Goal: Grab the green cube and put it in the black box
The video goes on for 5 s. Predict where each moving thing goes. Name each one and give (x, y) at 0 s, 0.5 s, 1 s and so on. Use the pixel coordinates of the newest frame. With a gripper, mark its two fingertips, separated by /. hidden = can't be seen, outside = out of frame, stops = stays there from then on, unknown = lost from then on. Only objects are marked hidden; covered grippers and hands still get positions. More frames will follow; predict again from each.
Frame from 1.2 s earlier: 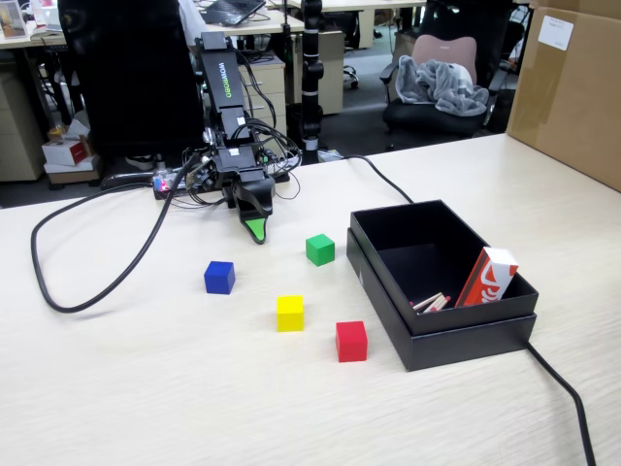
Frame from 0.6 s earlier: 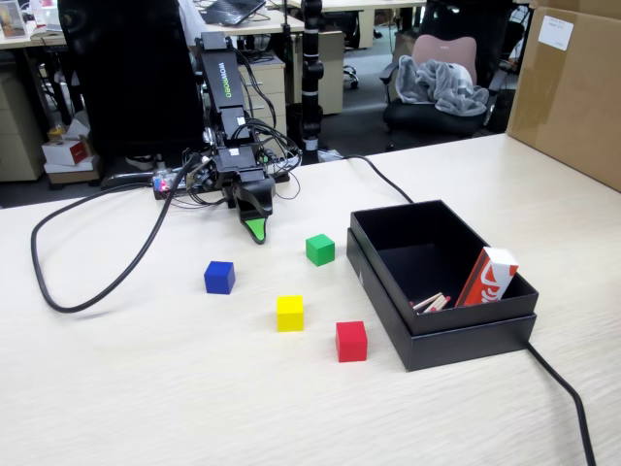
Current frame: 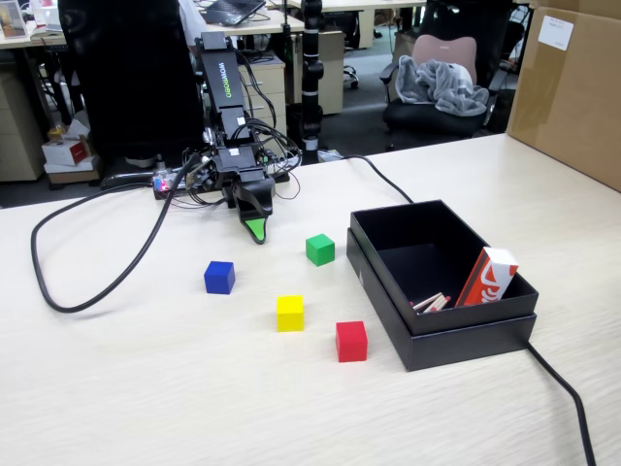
green cube: (320, 249) (320, 249) (320, 249) (320, 249) (320, 249) (320, 249) (320, 249) (320, 250) (347, 207) (375, 164) (406, 247)
black robot gripper: (260, 243)/(262, 241) (260, 243)/(262, 241) (260, 243)/(262, 241) (262, 240)/(268, 230) (277, 229)/(289, 222) (294, 227)/(313, 231) (305, 245)/(332, 259) (310, 255)/(329, 268) (337, 218)/(359, 220) (364, 181)/(389, 173) (399, 256)/(421, 257)

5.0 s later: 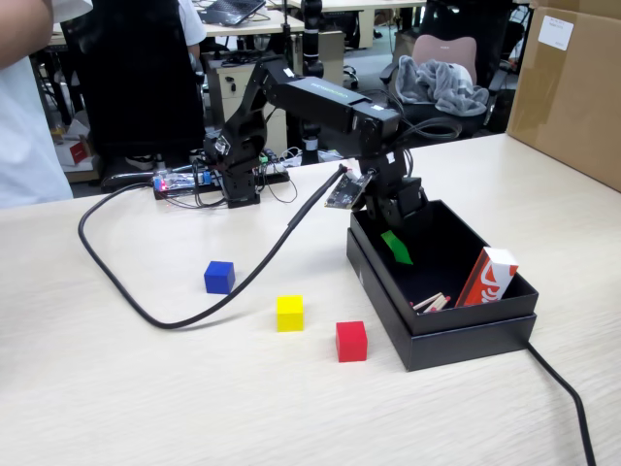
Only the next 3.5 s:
green cube: (406, 247) (408, 267) stops
black robot gripper: (399, 256)/(421, 257) (397, 264)/(425, 271) (401, 206)/(439, 186) (300, 181)/(315, 152) (252, 205)/(254, 202) (255, 239)/(261, 217) (255, 245)/(256, 243) (256, 245)/(257, 243)

